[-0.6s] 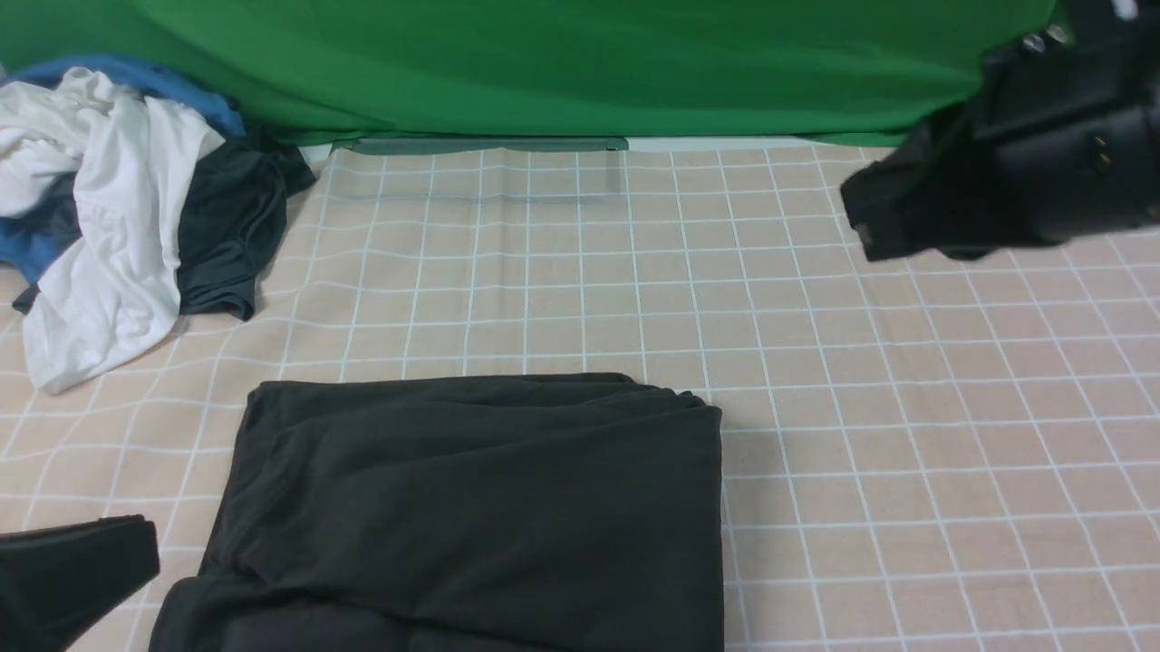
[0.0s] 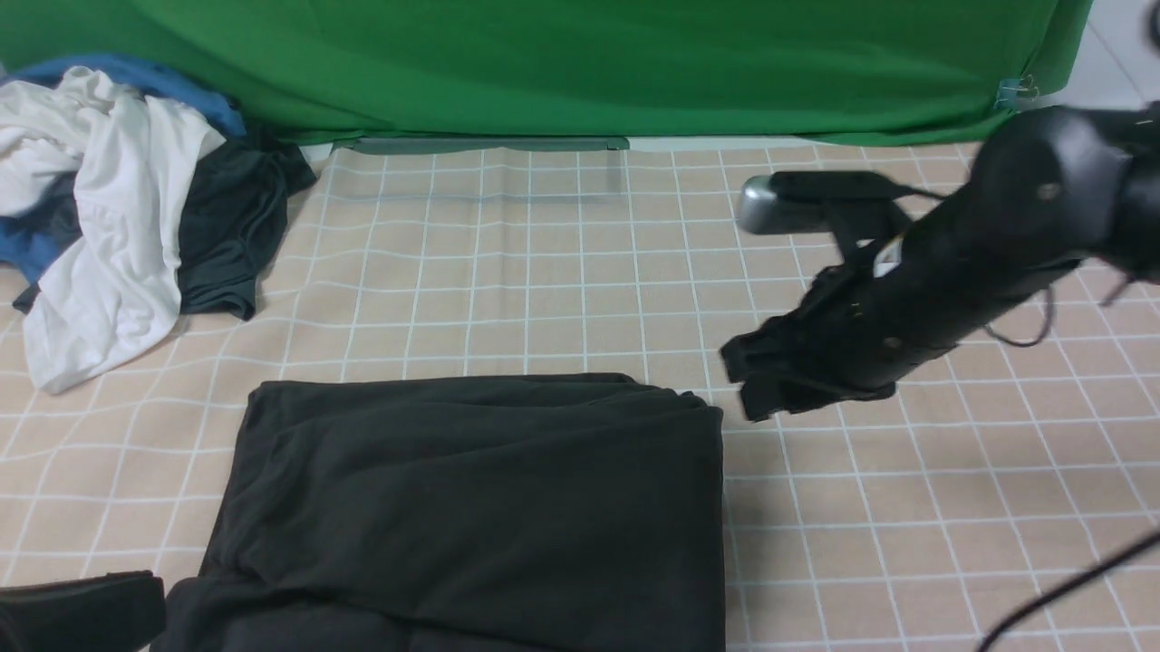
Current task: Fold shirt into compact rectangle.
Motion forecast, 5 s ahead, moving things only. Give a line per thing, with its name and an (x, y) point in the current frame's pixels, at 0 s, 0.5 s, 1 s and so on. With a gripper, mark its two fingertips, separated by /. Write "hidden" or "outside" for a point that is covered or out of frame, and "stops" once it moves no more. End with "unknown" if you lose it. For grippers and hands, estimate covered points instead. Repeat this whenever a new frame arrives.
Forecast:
folded black shirt: (464, 534) (470, 521) (506, 492) (591, 439) (607, 429) stops
robot's left gripper: (144, 605)/(148, 606) (118, 592)/(121, 593) (96, 579)/(100, 580) (96, 566)/(99, 567) (99, 565)/(103, 566) (102, 505)/(106, 506) (87, 374)/(91, 375) (86, 366)/(89, 367) outside/(0, 361) (44, 524)/(49, 524) (65, 553)/(69, 553)
robot's right gripper: (752, 402)/(791, 398) (660, 433)/(728, 430) (676, 370)/(697, 368) (787, 320)/(816, 322) (986, 201)/(992, 199) outside outside outside outside outside outside

